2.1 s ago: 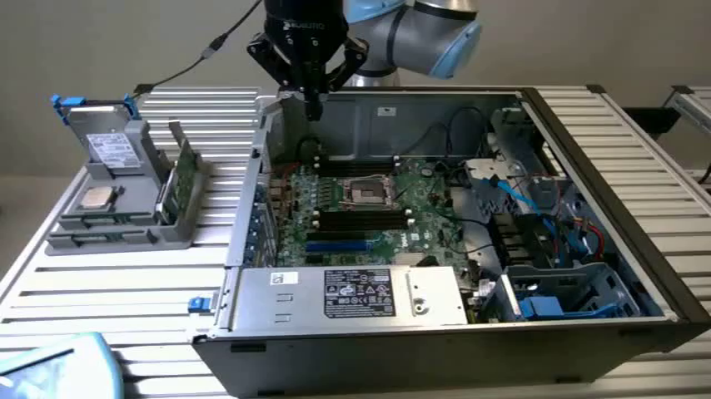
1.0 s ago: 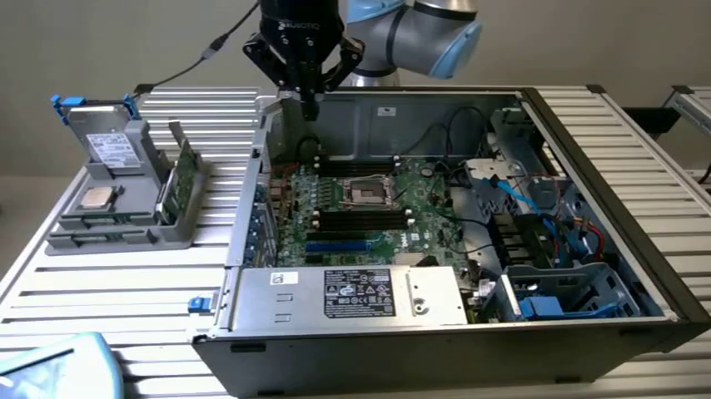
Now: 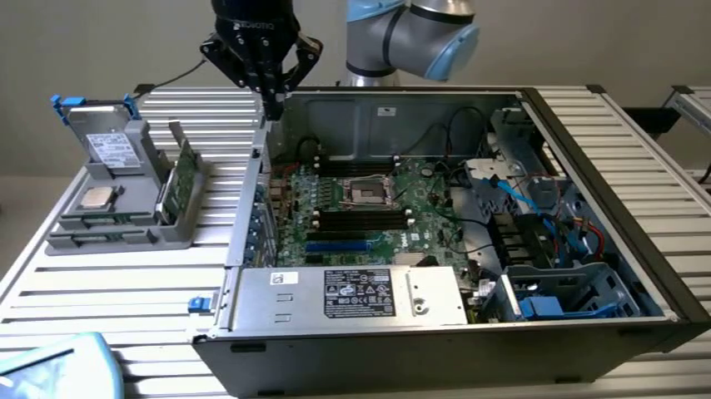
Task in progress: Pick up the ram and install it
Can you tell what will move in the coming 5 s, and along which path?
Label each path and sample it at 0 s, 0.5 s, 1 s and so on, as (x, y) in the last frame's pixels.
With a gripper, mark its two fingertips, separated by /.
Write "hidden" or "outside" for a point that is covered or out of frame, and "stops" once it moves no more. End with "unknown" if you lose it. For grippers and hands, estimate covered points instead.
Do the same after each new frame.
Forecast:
gripper: (279, 115)/(279, 115) (261, 115)/(260, 115) (242, 115)/(241, 115) (223, 115)/(222, 115) (203, 116)/(203, 116) (184, 116)/(184, 116) (170, 117)/(169, 117) (158, 117)/(157, 117) (145, 117)/(145, 117) (131, 119)/(130, 119) (118, 122)/(118, 122)

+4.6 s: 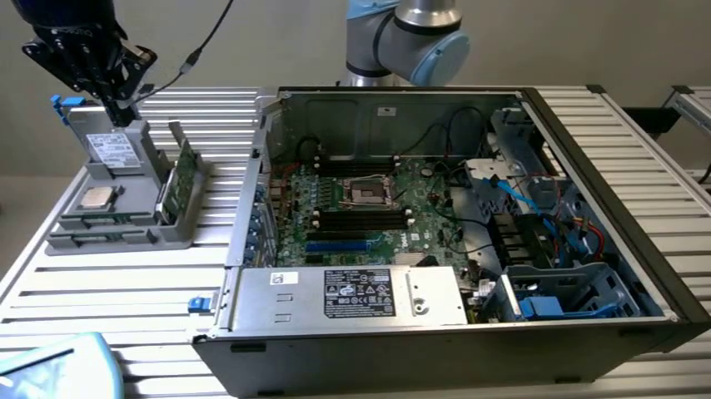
gripper: (128, 120)/(127, 120) (117, 122)/(116, 122) (112, 125)/(112, 125) (109, 128)/(108, 128) (102, 132)/(102, 132) (93, 134)/(93, 134) (87, 137)/(86, 136) (79, 139)/(79, 139) (71, 142)/(70, 142) (61, 143)/(61, 143) (60, 143)/(59, 143)

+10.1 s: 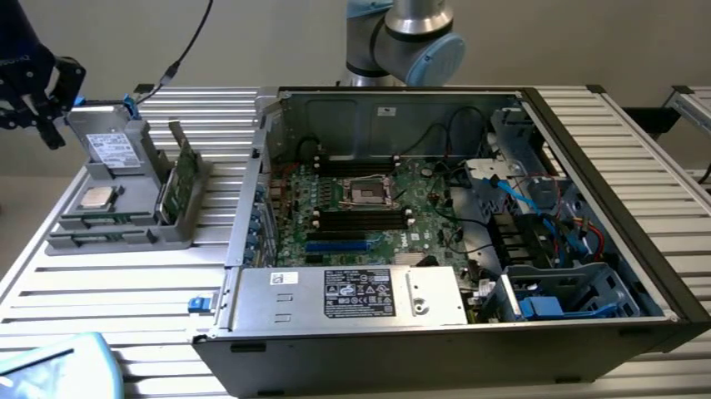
gripper: (55, 142)/(54, 142) (54, 143)/(53, 143) (52, 144)/(52, 144) (52, 145)/(52, 146) (52, 148)/(52, 148) (54, 150)/(53, 150) (56, 152)/(56, 152) (60, 154)/(59, 154) (63, 156)/(63, 156) (66, 157)/(66, 158) (68, 159)/(68, 159)

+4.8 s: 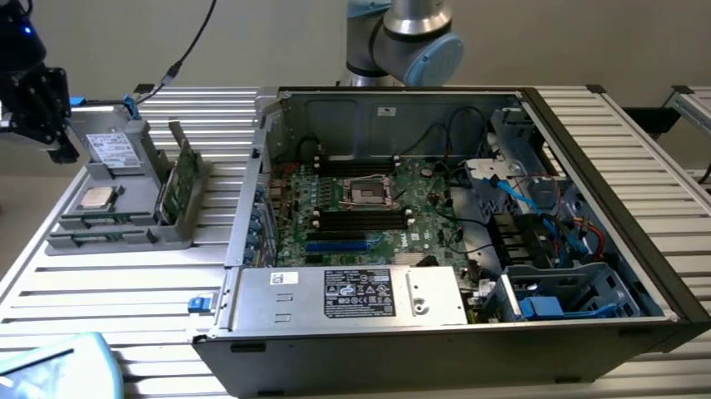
gripper: (67, 158)/(67, 159) (69, 158)/(69, 159) (71, 155)/(68, 162) (73, 151)/(66, 168) (76, 156)/(69, 173) (76, 162)/(68, 179) (75, 170)/(68, 187) (76, 177)/(69, 195) (78, 184)/(72, 201) (81, 190)/(74, 208) (84, 195)/(78, 213)

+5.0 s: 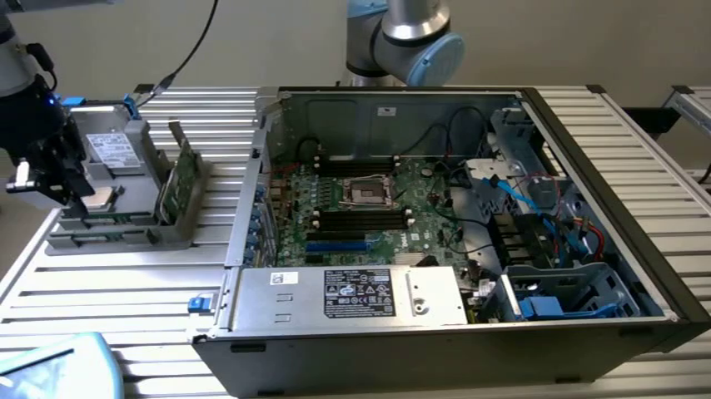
gripper: (84, 195)/(78, 213) (88, 200)/(82, 218) (92, 204)/(86, 222) (96, 209)/(90, 226) (99, 213)/(93, 230) (102, 217)/(97, 234) (106, 220)/(100, 238) (109, 223)/(104, 241) stops

